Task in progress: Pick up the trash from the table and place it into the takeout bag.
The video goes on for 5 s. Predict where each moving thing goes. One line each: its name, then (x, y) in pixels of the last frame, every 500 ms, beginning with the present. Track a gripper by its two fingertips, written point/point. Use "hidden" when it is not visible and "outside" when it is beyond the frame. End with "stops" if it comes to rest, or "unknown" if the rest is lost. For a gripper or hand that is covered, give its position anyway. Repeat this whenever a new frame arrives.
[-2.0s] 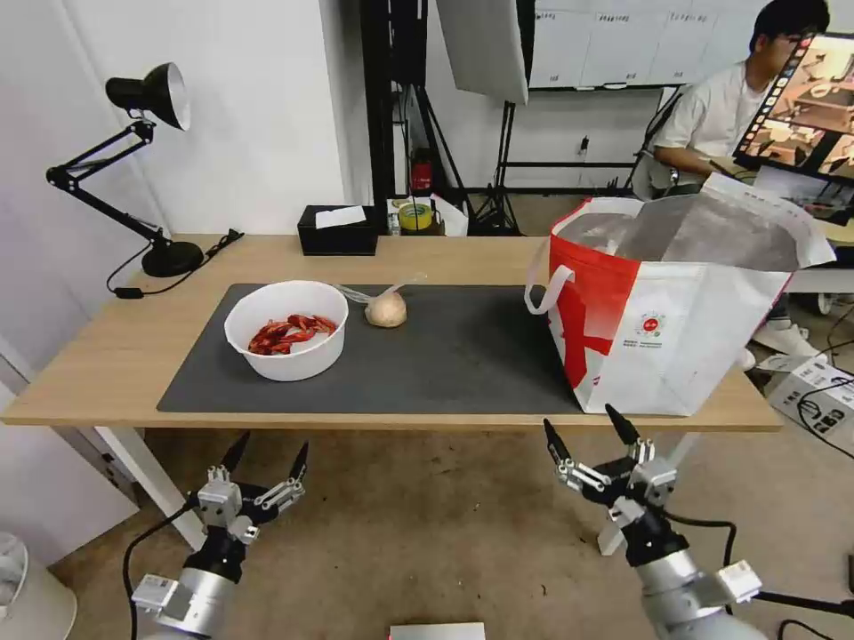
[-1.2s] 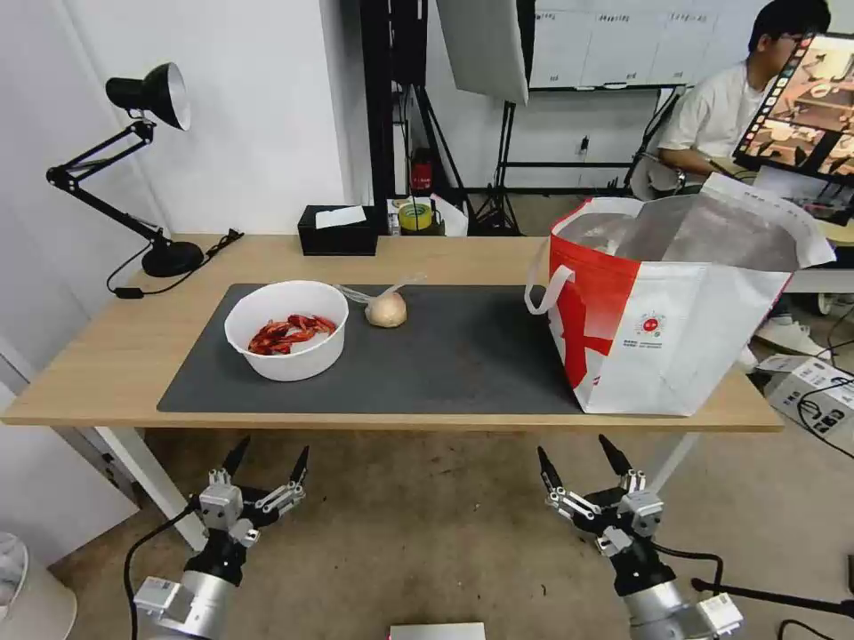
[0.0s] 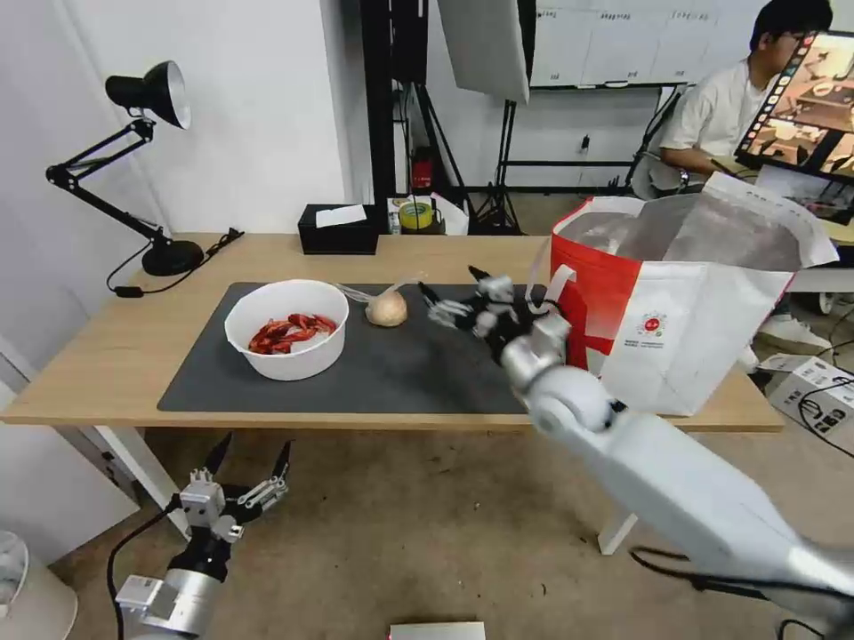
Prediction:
small knotted plastic bag with beige contents: (386, 307) (386, 307) (386, 307) (385, 307) (387, 305) (395, 299) (435, 284) (513, 253) (618, 195) (678, 179) hidden
robot's left gripper: (229, 439)/(290, 445) (226, 443)/(287, 447) (220, 443)/(281, 447) (220, 443)/(280, 446) (221, 442)/(282, 445) (222, 441)/(283, 445) (234, 442)/(295, 446) (240, 442)/(302, 447) (243, 439)/(306, 445) (247, 441)/(308, 447) (250, 441)/(312, 447)
robot's right gripper: (471, 271)/(422, 287) (434, 274)/(390, 285) (411, 288)/(369, 301) (410, 299)/(370, 315) (402, 302)/(374, 314) (400, 296)/(394, 299) (436, 285)/(433, 286) (508, 261)/(504, 262) (618, 207)/(614, 208) (689, 193)/(684, 192) (696, 208)/(660, 202)

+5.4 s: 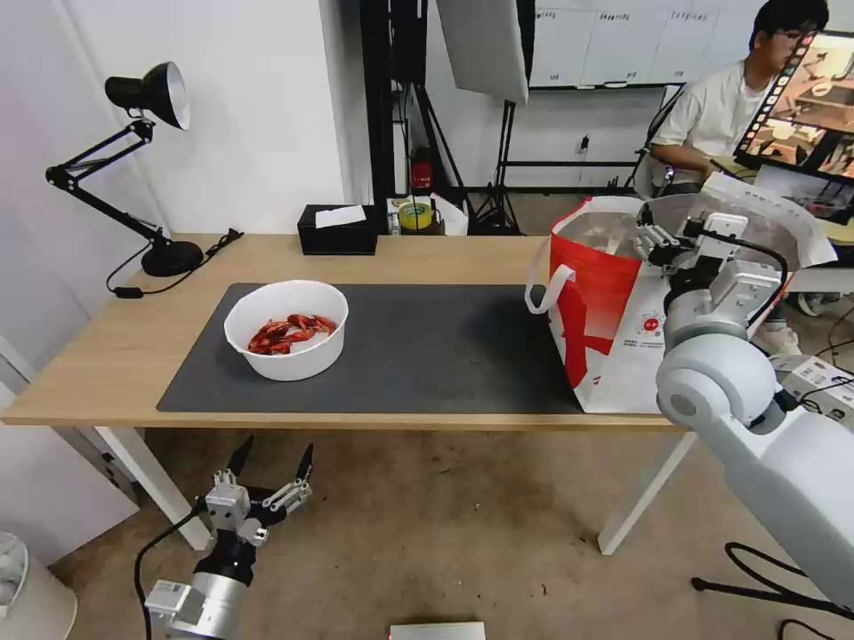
robot's left gripper: (251, 440)/(312, 447) (249, 437)/(311, 444) (252, 437)/(314, 443) (251, 435)/(313, 441) (253, 435)/(314, 442) (254, 433)/(316, 441) (252, 428)/(314, 436) (224, 342)/(285, 351) (209, 297)/(269, 307) (205, 304)/(256, 313) (210, 313)/(259, 320)
robot's right gripper: (717, 219)/(648, 208) (712, 217)/(636, 207) (625, 221)/(557, 231) (583, 300)/(523, 321) (600, 390)/(540, 407) (623, 434)/(561, 441) stops

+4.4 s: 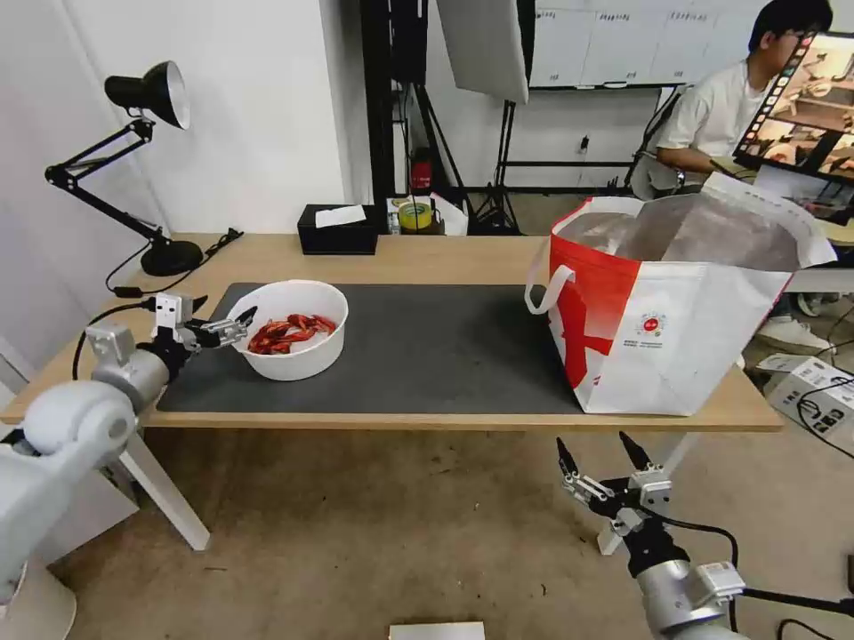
white bowl of crayfish shells: (287, 329) (287, 329) (285, 328) (283, 326) (282, 324) (288, 327) (309, 317) (361, 291) (426, 261) (490, 231) (541, 198)
robot's left gripper: (204, 296)/(257, 306) (210, 307)/(258, 314) (209, 326)/(257, 325) (216, 329)/(262, 327) (239, 335)/(260, 335) (250, 332)/(250, 332) (269, 308)/(269, 308) (307, 265)/(307, 265) (378, 229)/(378, 229) (446, 215)/(447, 215) (480, 174)/(480, 174)

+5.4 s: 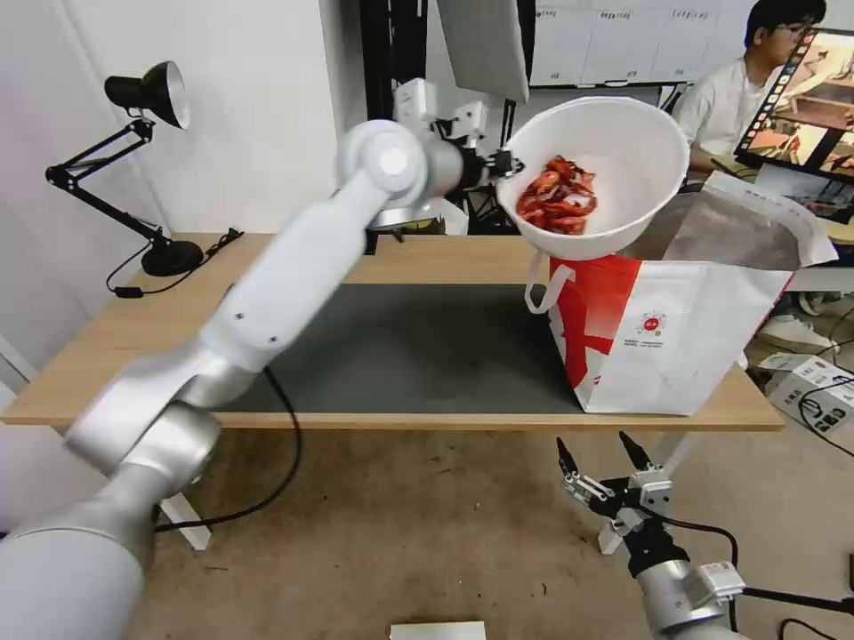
white bowl of crayfish shells: (592, 177) (643, 156) (648, 185) (649, 214) (644, 243) (638, 272) (634, 290) stops
robot's left gripper: (527, 164)/(527, 164) (564, 151)/(565, 151) (565, 169)/(565, 169) (602, 178)/(603, 178) (607, 196)/(610, 196) (600, 211)/(640, 219) (552, 189)/(616, 199) (493, 234)/(545, 252) (425, 254)/(468, 280) (335, 301)/(378, 326) (236, 356)/(286, 371)

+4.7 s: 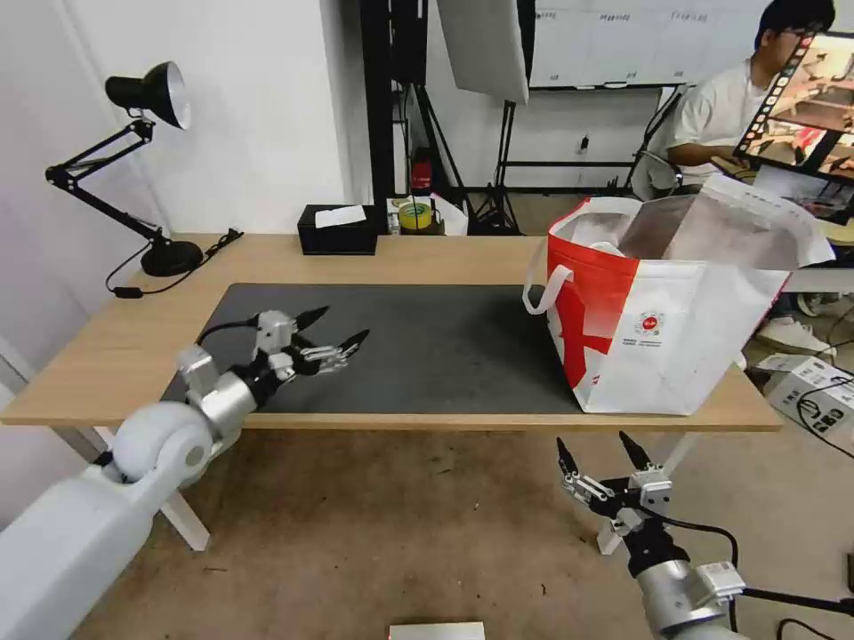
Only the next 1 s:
robot's left gripper: (323, 311)/(366, 334) (210, 381)/(263, 392) (154, 429)/(217, 429)

